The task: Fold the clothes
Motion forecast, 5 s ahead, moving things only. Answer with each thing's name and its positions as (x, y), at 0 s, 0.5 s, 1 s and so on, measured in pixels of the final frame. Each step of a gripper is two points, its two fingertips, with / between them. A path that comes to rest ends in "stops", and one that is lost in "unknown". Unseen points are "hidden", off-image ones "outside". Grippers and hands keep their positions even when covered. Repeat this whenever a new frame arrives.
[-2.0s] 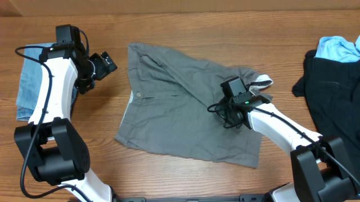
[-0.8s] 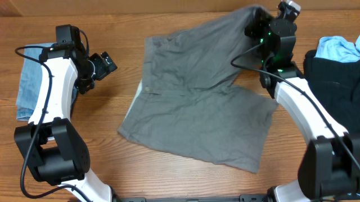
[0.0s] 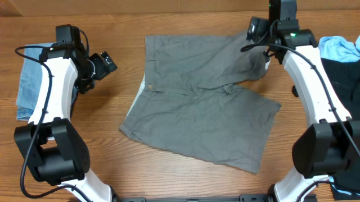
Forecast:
robot's right gripper: (256, 33)/(283, 38) (265, 65)/(265, 65) (259, 64)/(259, 64) (264, 63)/(272, 64) (259, 61)/(271, 62) (264, 65)/(264, 65) (266, 55)/(266, 55) (263, 42)/(263, 42) (252, 41)/(277, 40) (284, 67)/(303, 70) (267, 69)/(283, 64)

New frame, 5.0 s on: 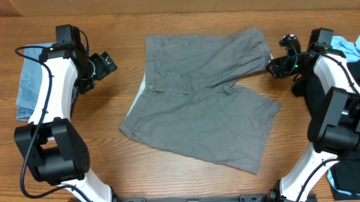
robot's right gripper: (267, 69)/(283, 64) (259, 74)/(273, 67) (253, 71)/(265, 62) (260, 68)/(260, 68) (265, 78)/(265, 78) (265, 85)/(265, 85) (271, 75)/(277, 76) (271, 76)/(285, 77) (291, 62)/(305, 67) (273, 68)/(273, 68) (260, 95)/(260, 95)

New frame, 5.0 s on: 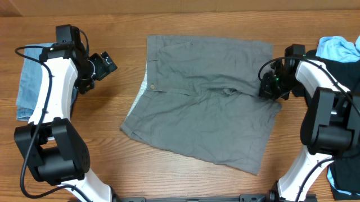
robot's left gripper: (94, 86)/(114, 69) (94, 86)/(114, 69) (94, 86)/(114, 69) (94, 86)/(114, 69) (93, 81)/(113, 64) (106, 92)/(124, 82) (122, 97)/(147, 95) (118, 96)/(143, 95) (118, 97)/(143, 96) (118, 97)/(143, 96) (118, 101)/(143, 99)
robot's right gripper: (260, 95)/(260, 95) (268, 71)/(268, 71) (263, 77)/(263, 77) (259, 91)/(259, 91) (282, 77)/(282, 77) (281, 92)/(293, 100) (271, 120)/(283, 129) (264, 142)/(272, 151) (254, 154)/(262, 165) (251, 161)/(256, 169) (253, 164)/(253, 164)

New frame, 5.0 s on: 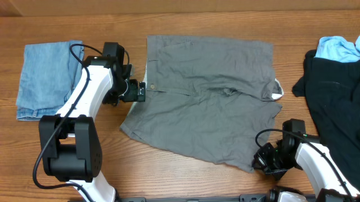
robot's left gripper: (118, 101)/(143, 99) (109, 111)/(135, 105) (107, 116)/(132, 109) (108, 114)/(133, 107) (108, 113)/(134, 106) (109, 113)/(134, 106) (109, 113)/(134, 106) (106, 114)/(131, 107) (110, 129)/(134, 123) (115, 132)/(134, 127) (120, 130)/(131, 127)
robot's right gripper: (253, 164)/(253, 164) (254, 162)/(254, 162) (248, 152)/(262, 169) (243, 155)/(255, 171) (244, 157)/(256, 173) (244, 157)/(252, 168) (251, 162)/(252, 163) (253, 159)/(253, 159) (254, 156)/(254, 156) stops

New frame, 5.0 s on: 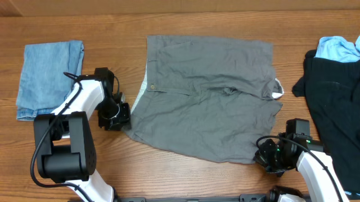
grey shorts: (205, 100) (205, 100) (204, 99) (203, 94) (200, 94) (198, 92) (199, 87) (199, 82) (198, 80) (199, 78) (200, 77)
robot's left gripper: (120, 130)/(131, 127) (120, 131)/(130, 128) (126, 135)/(127, 135) (122, 120)/(122, 120) (120, 131)/(120, 131) (120, 128)/(120, 128) (124, 113)/(124, 113) (120, 90)/(120, 90) (116, 80)/(116, 79) (119, 77)/(119, 77) (119, 68)/(120, 67)
robot's right gripper: (254, 157)/(254, 157) (254, 156)/(254, 157) (259, 146)/(259, 146) (266, 139)/(266, 139) (275, 132)/(275, 132) (283, 116)/(283, 116) (282, 88)/(282, 88) (274, 60)/(274, 60) (266, 49)/(266, 49) (257, 47)/(257, 47) (258, 43)/(258, 43)

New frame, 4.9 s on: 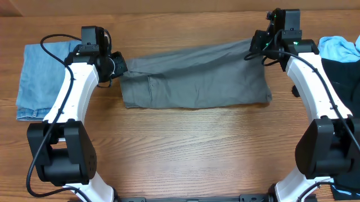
grey shorts: (200, 77) (201, 75) (198, 75) (197, 75) (197, 75) (194, 77) (193, 77) (193, 77) (193, 77) (195, 76) (196, 80)
robot's left gripper: (119, 69)/(120, 69) (125, 64)/(126, 64) (112, 61)/(137, 53) (135, 64)/(135, 64) (144, 84)/(144, 84) (142, 92)/(142, 92) (122, 53)/(129, 51) (116, 63)/(129, 59) (122, 61)/(137, 56) (132, 63)/(134, 63) (132, 69)/(132, 69)
robot's right gripper: (258, 43)/(258, 43) (258, 38)/(259, 38) (244, 34)/(268, 39) (259, 56)/(259, 56) (254, 82)/(254, 82) (253, 99)/(253, 99) (256, 101)/(256, 102) stops

